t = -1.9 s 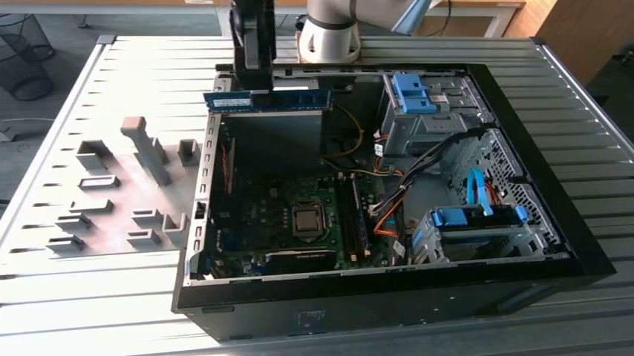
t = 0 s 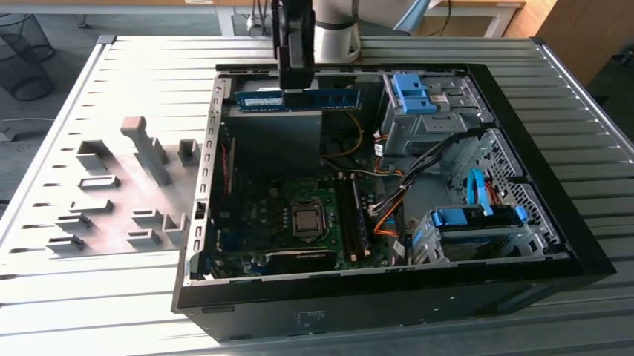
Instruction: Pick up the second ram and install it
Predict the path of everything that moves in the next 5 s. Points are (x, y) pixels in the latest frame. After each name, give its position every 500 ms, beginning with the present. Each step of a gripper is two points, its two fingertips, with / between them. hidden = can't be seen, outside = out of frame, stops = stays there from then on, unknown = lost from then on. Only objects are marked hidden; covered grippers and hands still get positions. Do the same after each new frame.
blue RAM stick: (297, 100) (305, 100) (313, 99) (318, 99) stops
gripper: (294, 111)/(294, 114) (301, 111)/(301, 113) (308, 111)/(308, 113) stops

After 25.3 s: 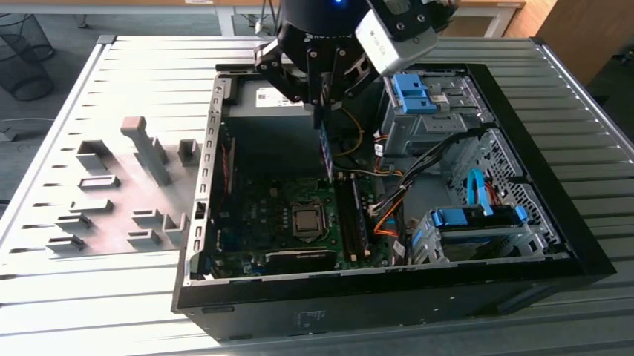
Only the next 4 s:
blue RAM stick: (324, 133) (324, 134) (324, 136) (324, 137) (324, 139) (323, 141) (323, 143) stops
gripper: (322, 132)/(318, 132) (321, 133)/(318, 134) (321, 135)/(318, 135) (321, 136)/(318, 136) (321, 138)/(318, 138) (321, 140)/(317, 140) stops

